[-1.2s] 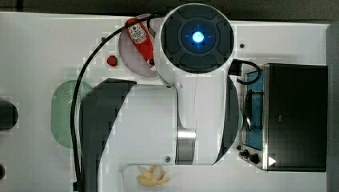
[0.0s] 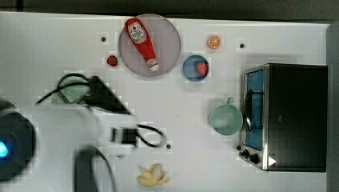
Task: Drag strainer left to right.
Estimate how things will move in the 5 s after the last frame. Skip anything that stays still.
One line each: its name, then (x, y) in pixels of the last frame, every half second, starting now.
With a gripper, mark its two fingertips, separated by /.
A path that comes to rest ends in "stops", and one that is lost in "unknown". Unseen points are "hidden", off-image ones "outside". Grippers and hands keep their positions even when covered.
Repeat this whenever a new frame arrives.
green oval strainer: (76, 114) (76, 114) (76, 114) (76, 114) (76, 114) (79, 113) (92, 113) (112, 116) (139, 115) (163, 113) (180, 114)
gripper: (126, 136)/(104, 109) (76, 139)/(64, 114) (67, 133)/(63, 109) (81, 126)/(81, 103) (91, 127)/(90, 106) (97, 124)/(96, 103) (109, 122)/(111, 101) (127, 127)/(129, 106) (153, 125)/(155, 104) (179, 123)/(180, 102) (196, 123)/(198, 103)

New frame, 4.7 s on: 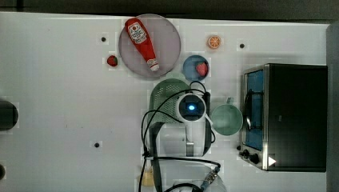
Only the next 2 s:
green oval strainer: (172, 112) (186, 115) stops
gripper: (187, 122)/(189, 102) (199, 126)/(201, 104) (196, 129)/(193, 107) (198, 124)/(191, 97) (197, 136)/(179, 101)

